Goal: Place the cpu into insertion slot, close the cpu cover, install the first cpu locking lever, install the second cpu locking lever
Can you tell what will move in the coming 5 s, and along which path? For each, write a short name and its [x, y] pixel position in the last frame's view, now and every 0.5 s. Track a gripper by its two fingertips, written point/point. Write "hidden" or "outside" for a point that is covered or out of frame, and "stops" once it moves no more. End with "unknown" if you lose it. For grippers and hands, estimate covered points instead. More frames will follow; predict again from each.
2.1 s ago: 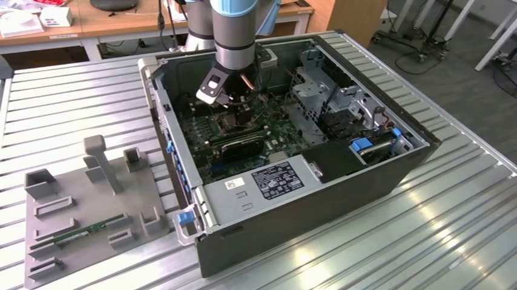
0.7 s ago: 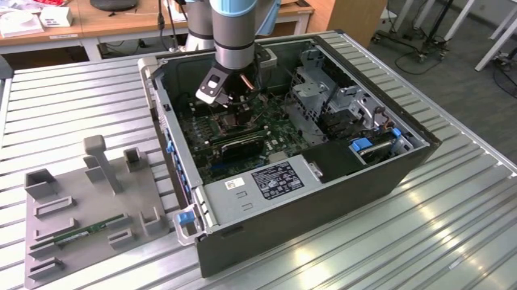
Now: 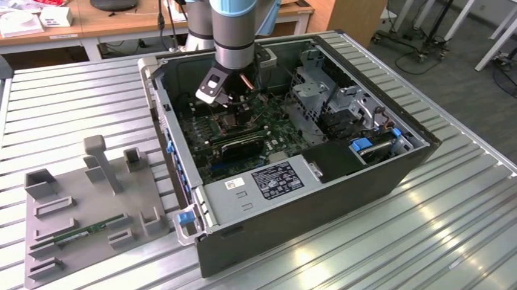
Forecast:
gripper: [240, 130]/[233, 117] [239, 129]/[233, 117] [239, 130]/[232, 117] [239, 130]/[232, 117] [239, 130]/[232, 118] [239, 130]/[232, 118] [239, 130]/[232, 117] [240, 131]/[231, 116] [240, 130]/[231, 114] [240, 126]/[232, 111] [240, 123]/[232, 107]

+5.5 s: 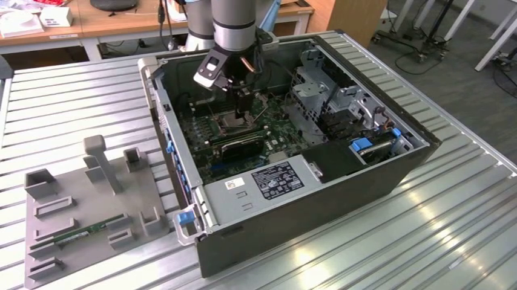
gripper: [241, 120]/[232, 105] [241, 120]/[232, 105] [241, 121]/[232, 105] [241, 121]/[232, 105] [241, 121]/[232, 105] [239, 119]/[233, 109] [238, 116]/[235, 112] stops

